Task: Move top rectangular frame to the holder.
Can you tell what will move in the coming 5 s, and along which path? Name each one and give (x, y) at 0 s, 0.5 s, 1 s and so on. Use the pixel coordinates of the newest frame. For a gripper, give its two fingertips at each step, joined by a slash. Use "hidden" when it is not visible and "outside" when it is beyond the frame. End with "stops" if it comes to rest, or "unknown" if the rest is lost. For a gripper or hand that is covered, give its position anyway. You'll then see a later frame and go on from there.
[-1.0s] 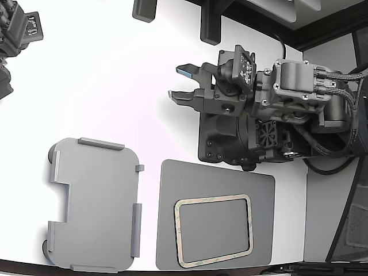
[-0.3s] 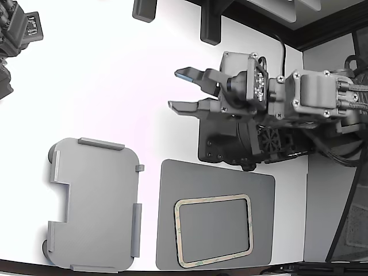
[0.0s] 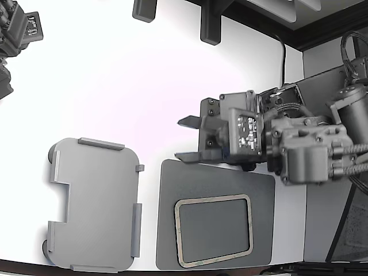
rectangular frame with tan adhesive backing: (214, 229) (214, 229) (214, 229) (214, 229) (214, 229) (208, 232) (192, 242) (176, 253) (139, 238) (109, 213) (100, 205)
black robot gripper: (178, 122)/(175, 155) (202, 188)/(202, 217) (204, 189)/(204, 213) (200, 190)/(201, 211) (198, 192)/(199, 205) (196, 197)/(196, 203) (190, 206)/(190, 210) (184, 214)/(183, 218) (161, 207)/(160, 211) (139, 189)/(137, 192) (131, 183)/(130, 186)

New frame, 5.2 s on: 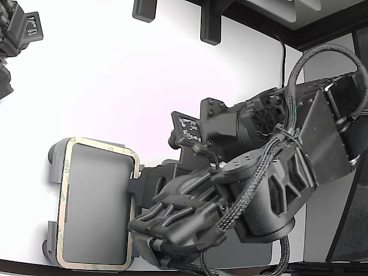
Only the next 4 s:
black robot gripper: (130, 184)/(129, 187) (130, 183)/(129, 187) (131, 182)/(130, 186) (130, 183)/(129, 186) (130, 183)/(129, 186) (127, 187)/(124, 182) (153, 120)/(146, 127) (186, 35)/(175, 59) (177, 70)/(170, 95)

